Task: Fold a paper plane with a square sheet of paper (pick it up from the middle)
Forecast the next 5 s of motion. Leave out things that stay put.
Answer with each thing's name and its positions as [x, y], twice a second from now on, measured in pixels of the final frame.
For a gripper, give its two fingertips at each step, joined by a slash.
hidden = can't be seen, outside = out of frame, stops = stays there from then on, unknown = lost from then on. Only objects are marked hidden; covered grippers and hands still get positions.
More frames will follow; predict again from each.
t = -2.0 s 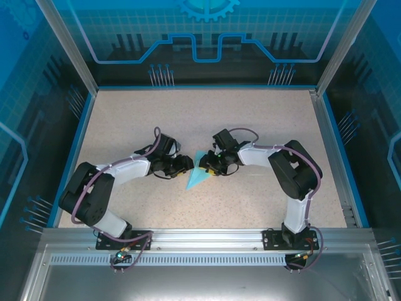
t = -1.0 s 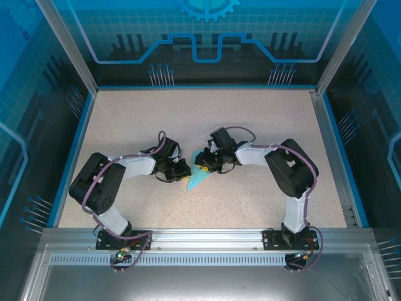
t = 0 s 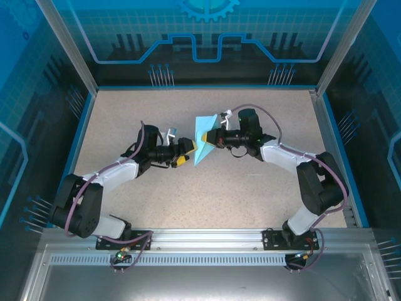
light blue folded paper: [205, 135] [201, 134] [198, 135] [193, 136] [188, 145] [185, 151] [184, 152] [184, 152] [191, 156] [200, 158] [203, 159]
robot's left gripper: [189, 157]/[196, 148] [195, 150]/[198, 145] [194, 149]/[194, 149] [187, 144]/[188, 144] [175, 153]/[178, 154] [185, 156]/[198, 156] [153, 160]/[169, 151] [149, 161]/[165, 151] [152, 161]/[168, 151] [158, 162]/[173, 151] [162, 162]/[176, 151]
robot's right gripper: [203, 139]/[203, 139] [200, 137]/[200, 137] [205, 138]/[209, 143] [223, 141]/[238, 147] [234, 150]/[251, 157] [233, 153]/[249, 159] [185, 161]/[192, 162] [178, 167]/[184, 168] [191, 174]/[196, 174] [202, 162]/[207, 162] [200, 166]/[205, 169]

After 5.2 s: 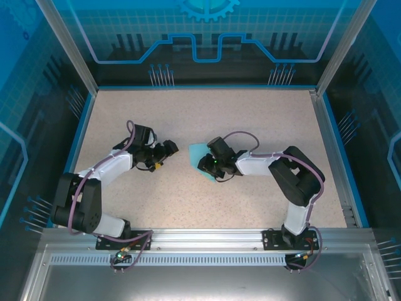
light blue folded paper: [202, 159] [197, 166] stops
robot's left gripper: [163, 163]/[176, 152] [165, 164]/[179, 153] [169, 167]/[183, 156] [179, 175]/[192, 166] [187, 177]/[194, 171] [188, 176]/[196, 170] [193, 171]/[196, 168] [194, 168]/[194, 168] stops
robot's right gripper: [200, 168]/[206, 171] [200, 175]/[206, 175] [202, 169]/[207, 170] [207, 169]/[211, 171] [207, 168]/[211, 171] [208, 168]/[212, 171] [206, 167]/[212, 171] [207, 164]/[216, 161] [199, 178]/[206, 167] [197, 177]/[202, 166] [198, 171]/[200, 167]

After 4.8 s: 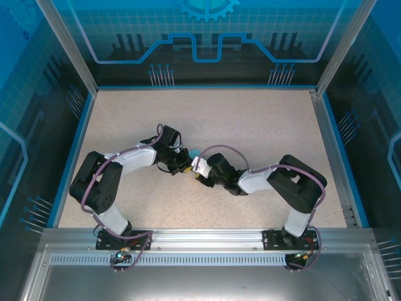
robot's left gripper: [193, 168]/[193, 168] [185, 166]/[190, 162] [183, 165]/[190, 159] [184, 165]/[191, 160] [182, 167]/[190, 160] [182, 167]/[190, 160] [187, 165]/[192, 161] [189, 167]/[192, 164] stops
robot's right gripper: [198, 174]/[201, 166] [198, 170]/[199, 169] [198, 169]/[199, 167] [197, 170]/[198, 169] [196, 168]/[196, 168] [196, 170]/[196, 170] [194, 170]/[194, 170] [194, 170]/[194, 170] [194, 170]/[194, 170] [194, 171]/[195, 171] [196, 173]/[197, 174]

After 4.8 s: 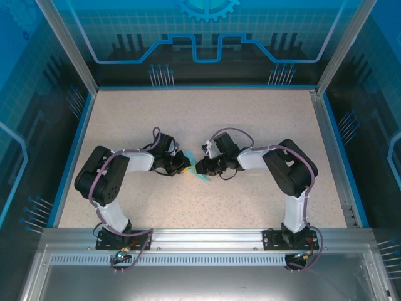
robot's right gripper: [195, 172]/[197, 173] [197, 175]/[198, 175] [198, 176]/[198, 176] [198, 176]/[199, 176] [198, 176]/[199, 176] [198, 176]/[199, 177] [198, 176]/[199, 176] [200, 177]/[202, 178] [201, 179]/[202, 179] [203, 179]/[204, 179] [201, 172]/[203, 172]

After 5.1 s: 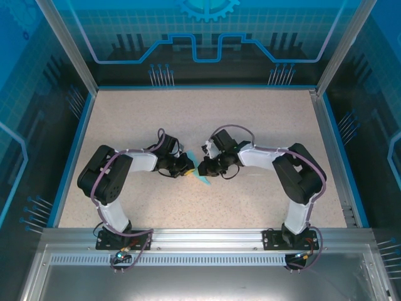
robot's right gripper: [199, 175]/[200, 175] [199, 180]/[201, 181] [199, 182]/[200, 182] [200, 183]/[201, 183] [204, 187]/[206, 187] [205, 179]/[206, 179] [202, 179]/[203, 179] [201, 184]/[202, 184] [203, 185]/[203, 185] [208, 188]/[208, 188] [199, 177]/[200, 177]

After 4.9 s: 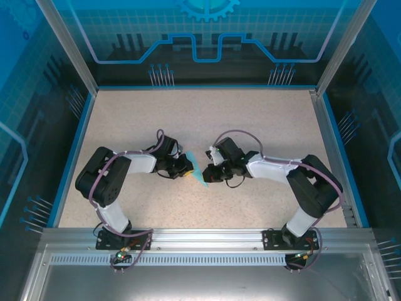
robot's left gripper: [192, 171]/[192, 170] [191, 171]/[192, 170] [185, 162]/[186, 161] [183, 161]/[184, 161] [172, 152]/[174, 151] [189, 153]/[190, 152] [197, 173]/[198, 172] [193, 171]/[194, 171] [182, 162]/[183, 161] [176, 158]/[177, 157] [172, 156]/[174, 154]

